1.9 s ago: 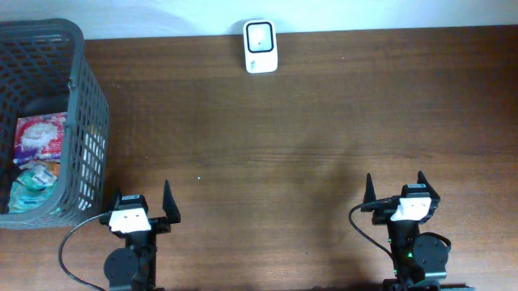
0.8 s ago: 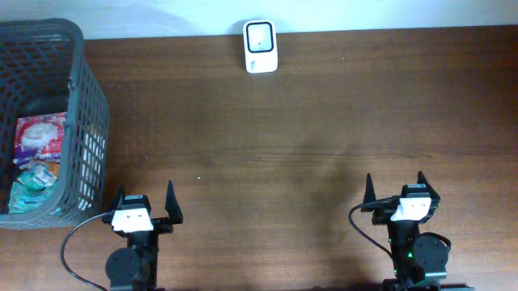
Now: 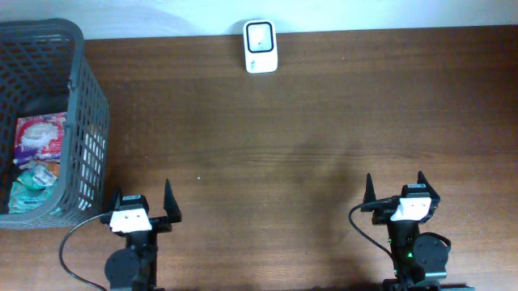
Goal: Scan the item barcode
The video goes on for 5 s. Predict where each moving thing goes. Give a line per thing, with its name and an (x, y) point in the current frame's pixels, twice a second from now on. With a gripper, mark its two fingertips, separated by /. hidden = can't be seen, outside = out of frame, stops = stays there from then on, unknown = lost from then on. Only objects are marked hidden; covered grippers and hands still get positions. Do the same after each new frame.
small teal and white tissue pack: (37, 176) (37, 176) (37, 176) (37, 176) (37, 176) (37, 176) (38, 176) (37, 174) (33, 133) (86, 18) (237, 61)
left gripper: (118, 185)/(168, 179) (121, 164)/(179, 175) (125, 142)/(190, 171) (84, 111)/(137, 138) (31, 77)/(66, 98) (10, 97)/(32, 106) (28, 165)/(45, 157) (30, 172)/(45, 162) (24, 130)/(40, 125) (73, 10)/(87, 32) (230, 57)/(246, 63)

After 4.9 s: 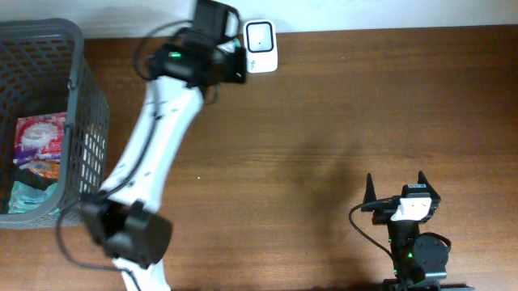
small teal and white tissue pack: (231, 46) (260, 119) (266, 135) (265, 136) (280, 138) stops
left gripper: (224, 43)/(240, 50) (253, 114)/(269, 117) (258, 129)/(275, 131) (257, 131)/(274, 133) (260, 112)/(288, 115) (112, 68)/(134, 78) (4, 46)/(23, 61) (15, 65)/(40, 82) (29, 87)/(55, 103) (36, 120)/(56, 133) (40, 151)/(51, 164)

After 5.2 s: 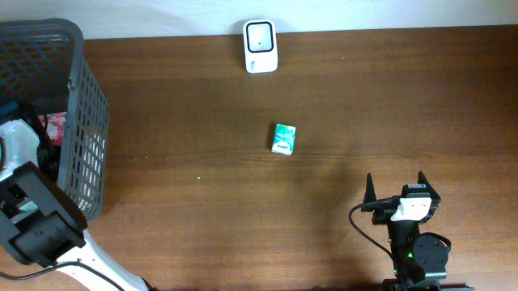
grey plastic basket: (50, 124) (50, 124) (50, 124) (50, 124) (50, 124) (50, 124) (50, 124) (50, 124) (49, 122) (44, 113) (42, 108)
small orange pack: hidden hidden (55, 31) (156, 34) hidden (259, 138) stops
red and purple packet: (40, 139) (40, 139) (40, 139) (40, 139) (40, 139) (40, 139) (40, 139) (40, 139) (38, 138) (35, 129) (33, 124)
mint green wipes pouch: (38, 197) hidden hidden (38, 197) (38, 197) (38, 197) (38, 197) (38, 197) hidden hidden (27, 179)
white tube with gold cap: (90, 164) (90, 164) (90, 164) hidden (90, 164) (90, 164) (90, 164) (90, 164) (88, 164) (82, 156) (78, 152)
left gripper: (42, 164)/(49, 177) (47, 112)/(57, 117) (52, 60)/(66, 56) (178, 64)/(194, 62) (253, 130)/(272, 132) (225, 93)/(244, 106) (146, 45)/(156, 71) (42, 52)/(53, 71) (7, 74)/(25, 87) (6, 87)/(28, 96) (2, 108)/(18, 124)

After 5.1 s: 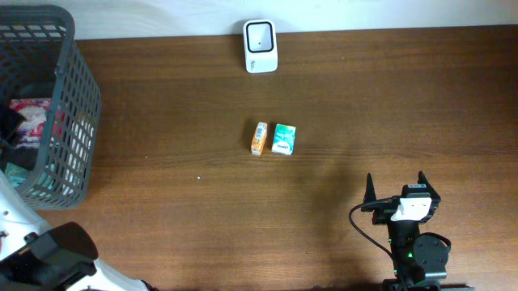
grey plastic basket: (42, 108) (45, 112) (51, 127) (54, 135) stops
red and purple packet: (33, 124) (35, 128) (42, 142) (46, 148) (48, 151) (48, 151) (48, 151) (48, 151) (29, 107) (80, 80) (210, 97)
mint green wipes pouch: (27, 179) (35, 187) (45, 201) (45, 209) stops
white tube with gold cap: (78, 152) (84, 154) (93, 167) (95, 176) stops
left gripper: (2, 113)/(16, 131) (21, 153)/(37, 169) (33, 178)/(46, 197) (19, 186)/(29, 214) (15, 163)/(28, 189) (19, 111)/(44, 127) (37, 122)/(57, 139) (54, 136)/(58, 163) (25, 108)/(28, 129) (71, 85)/(75, 105) (203, 93)/(207, 111)

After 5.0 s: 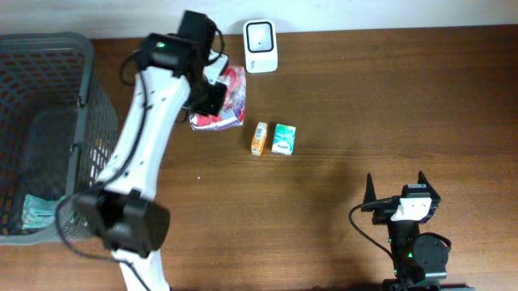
red and purple packet: (219, 99) (213, 140) stops
mint green wipes pouch: (44, 212) (44, 212) (44, 212) hidden (44, 212) hidden (37, 173) (116, 84) (261, 78) (312, 108) (314, 128)
left gripper: (212, 94)/(215, 112) (202, 95)/(206, 115) (178, 36)/(178, 73) (67, 74)/(73, 106) (58, 154)/(47, 178) (57, 192)/(44, 209) (40, 160)/(34, 173) (116, 85)/(120, 101) (258, 85)/(267, 98) (296, 88)/(303, 106) (277, 62)/(278, 93)

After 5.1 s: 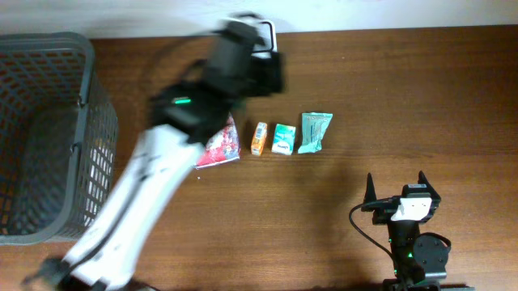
white tube with gold cap: (96, 179) (96, 179) (96, 179) (96, 179) (96, 179) (93, 181) (87, 182) (82, 181) (70, 171) (44, 110) (96, 57)
left gripper: (274, 57)/(274, 91) (12, 65)/(44, 91) (37, 115)/(35, 139) (58, 150)/(35, 173) (69, 151)/(52, 176) (74, 153)/(61, 177) (70, 149)/(55, 170) (66, 145)/(48, 163) (60, 149)/(48, 163) (34, 91)/(20, 105) (91, 42)/(76, 66)

